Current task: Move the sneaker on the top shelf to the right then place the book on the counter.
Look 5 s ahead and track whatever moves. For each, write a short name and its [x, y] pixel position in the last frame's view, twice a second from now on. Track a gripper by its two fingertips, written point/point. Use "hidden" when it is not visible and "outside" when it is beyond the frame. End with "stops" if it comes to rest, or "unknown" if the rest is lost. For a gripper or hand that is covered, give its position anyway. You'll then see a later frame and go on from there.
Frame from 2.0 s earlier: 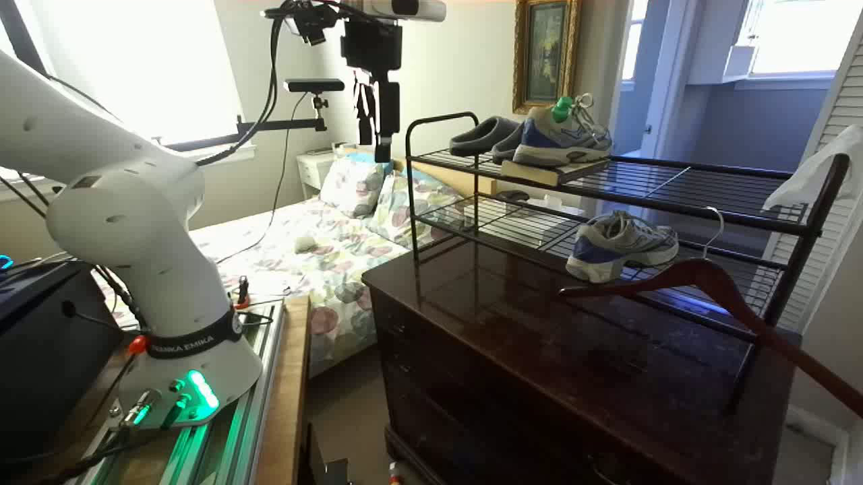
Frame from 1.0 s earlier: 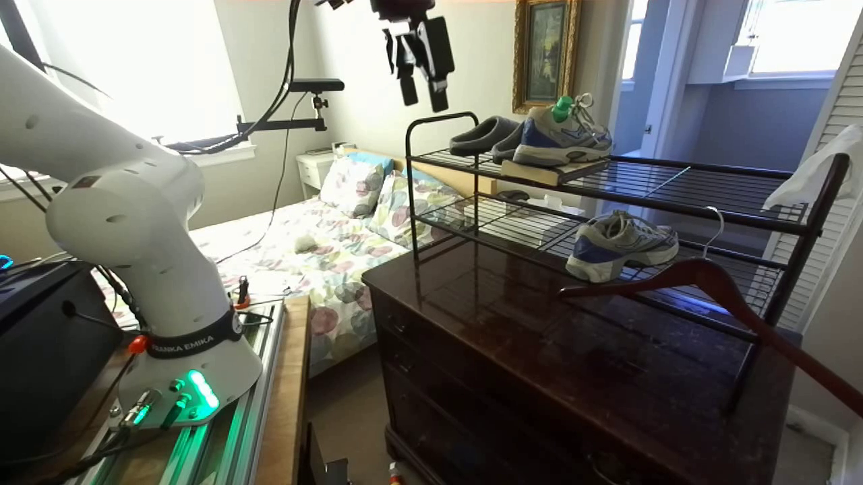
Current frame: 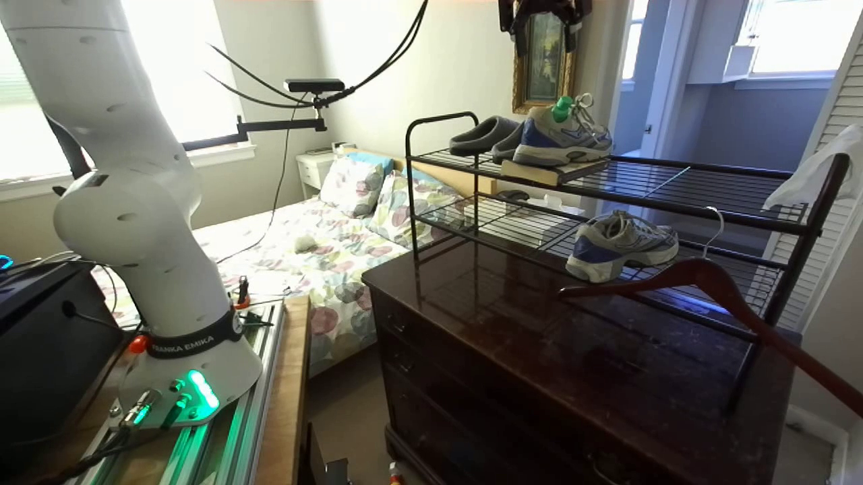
grey and blue sneaker: [562, 139] [562, 139] [562, 139] [562, 139] [563, 139] [569, 128] [581, 82] [606, 38] [639, 42] [671, 63] [696, 96]
gripper: [571, 51]/[526, 56] [567, 77]/[527, 77] [555, 106]/[520, 102] [562, 121]/[527, 118] [559, 131]/[537, 129] [554, 131]/[549, 130] [563, 61]/[558, 62] [591, 15]/[583, 17] [614, 14]/[605, 16] [679, 46]/[669, 49] [697, 88]/[688, 90]

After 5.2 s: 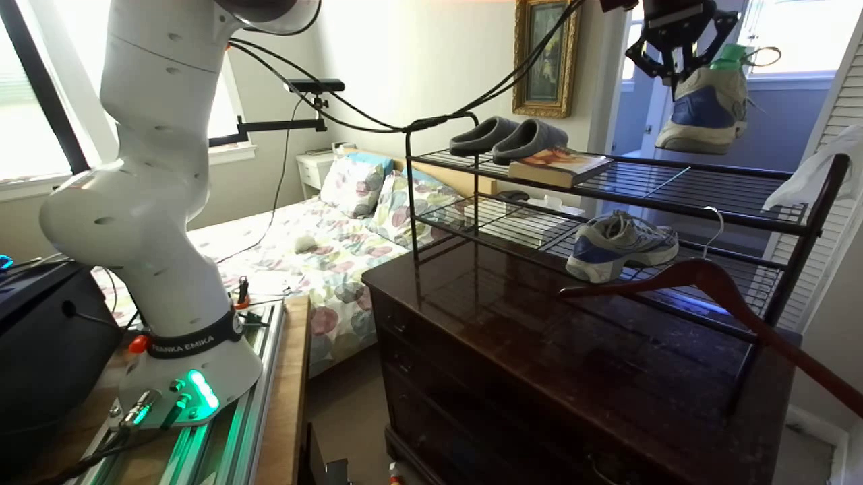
grey and blue sneaker: [707, 109] [728, 131] [721, 148] [712, 164] stops
gripper: [690, 97]/[682, 99] [711, 118]/[703, 120] [699, 138]/[691, 139] [716, 129]/[684, 137] [709, 47]/[644, 69] [616, 48]/[564, 48] [604, 126]/[561, 107] [608, 145]/[565, 125] [613, 163]/[564, 144] [615, 180]/[571, 161] [589, 185]/[553, 164]

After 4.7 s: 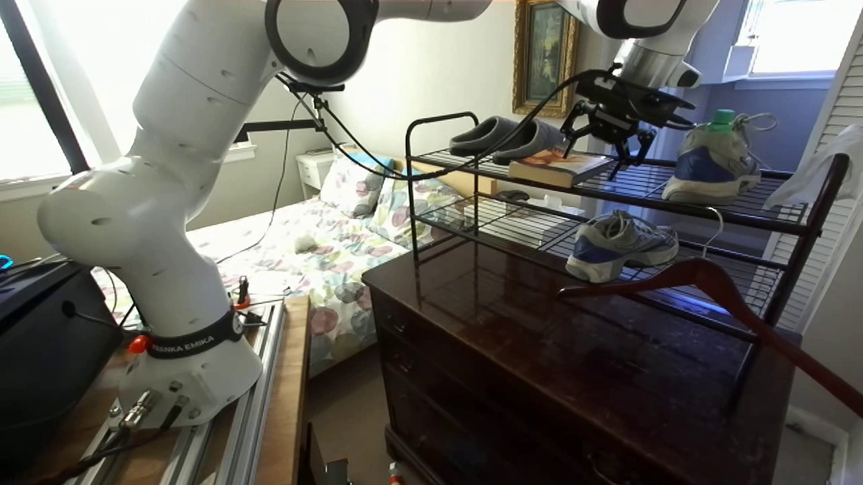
paperback book: [560, 167] [552, 164] [539, 158] [524, 151] [503, 140] [482, 129] [458, 150] [461, 195] [479, 223] [485, 231] [467, 237]
gripper: [610, 180]/[568, 161] [582, 186]/[548, 164] [566, 180]/[544, 158] [553, 157]/[546, 148] [546, 151]/[539, 141] [514, 110]/[506, 100] [483, 140]/[475, 129] [477, 189]/[469, 179] [507, 213]/[498, 205] [512, 220]/[505, 210] [489, 216]/[484, 206]

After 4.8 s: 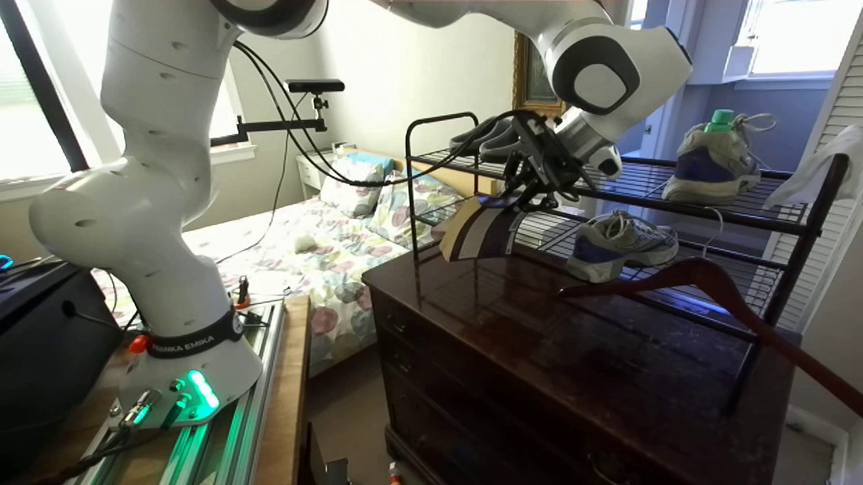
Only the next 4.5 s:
paperback book: [483, 229] [442, 248] [418, 264] [436, 270] [451, 275] [453, 279] [455, 284] [461, 293] [464, 302] [464, 303]
gripper: [504, 216]/[498, 206] [454, 231]/[450, 219] [436, 252]/[432, 240] [466, 257]/[461, 246] [468, 261]/[462, 251] [455, 269]/[450, 260] [468, 279]/[463, 270] [479, 293]/[474, 284] [488, 310]/[473, 289] [468, 294]/[445, 268]

